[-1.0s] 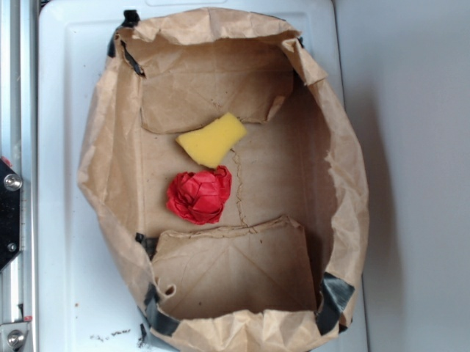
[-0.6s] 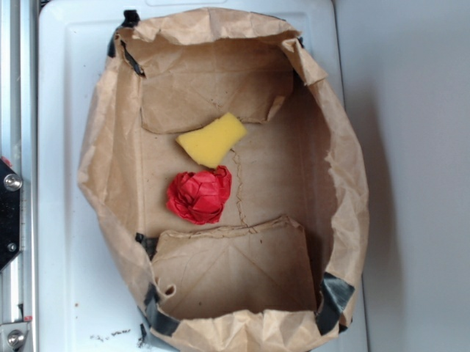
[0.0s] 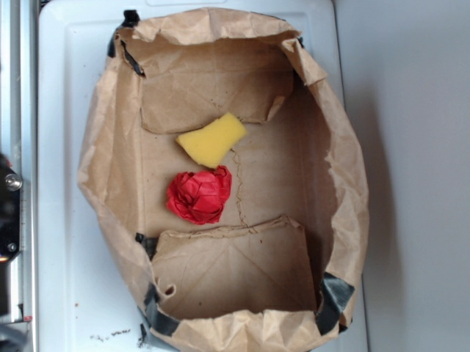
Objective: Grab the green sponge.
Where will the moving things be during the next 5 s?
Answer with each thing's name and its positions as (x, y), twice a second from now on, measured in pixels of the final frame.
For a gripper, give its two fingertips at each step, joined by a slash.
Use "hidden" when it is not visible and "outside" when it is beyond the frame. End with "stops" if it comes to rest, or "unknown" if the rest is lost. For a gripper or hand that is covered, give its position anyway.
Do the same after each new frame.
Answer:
black robot gripper: outside (90, 244)/(86, 144) (173, 233)/(169, 128) (231, 207)/(223, 108) (248, 199)/(239, 103) (248, 199)/(239, 103) (246, 192)/(233, 98) (241, 173)/(217, 87) (230, 169)/(197, 89) (230, 169)/(197, 89) (235, 166)/(200, 93)

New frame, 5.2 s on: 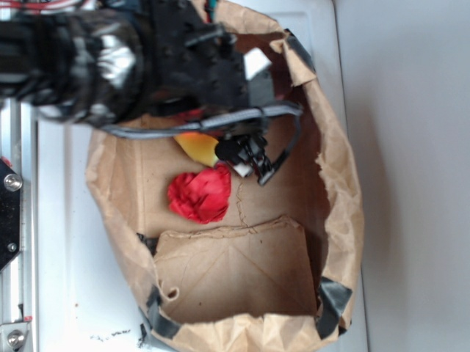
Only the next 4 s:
yellow sponge: (209, 139) (206, 138) (205, 137) (205, 137) (205, 137) (204, 138) (197, 140) (190, 142) (185, 143)
red crumpled paper ball: (200, 194) (194, 197) (193, 197) (193, 196) (192, 196) (190, 198) (186, 200) (181, 202) (178, 204)
black robot gripper: (238, 165)/(202, 95) (221, 164)/(192, 100) (218, 164)/(189, 102) (219, 159)/(195, 112) (217, 155)/(197, 120) (213, 155)/(195, 124) (206, 156)/(189, 125) (197, 158)/(182, 127) (192, 158)/(178, 128)

